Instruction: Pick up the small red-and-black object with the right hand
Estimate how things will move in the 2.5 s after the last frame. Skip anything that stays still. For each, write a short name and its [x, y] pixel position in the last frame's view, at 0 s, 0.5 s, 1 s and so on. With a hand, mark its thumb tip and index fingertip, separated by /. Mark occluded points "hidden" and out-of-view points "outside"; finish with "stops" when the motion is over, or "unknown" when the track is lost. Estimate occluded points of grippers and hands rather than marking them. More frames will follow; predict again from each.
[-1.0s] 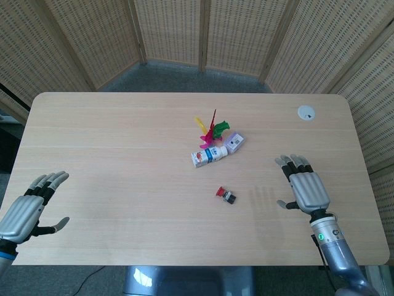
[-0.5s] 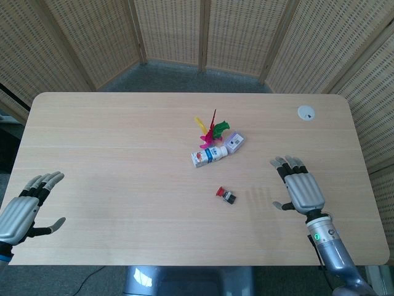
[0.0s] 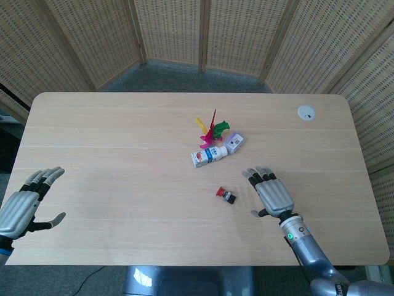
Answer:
small red-and-black push button: [226, 195] [226, 195] [226, 195] [226, 195] [229, 195] [234, 184]
left robot hand: [65, 213]/[64, 170] [60, 214]/[59, 171] [59, 213]/[58, 170] [58, 214]/[55, 171] [53, 216]/[50, 173] [54, 218]/[50, 175]
right robot hand: [251, 212]/[243, 172] [233, 212]/[223, 176] [233, 209]/[222, 176] [228, 206]/[222, 181] [230, 202]/[227, 184] [235, 191]/[233, 175]

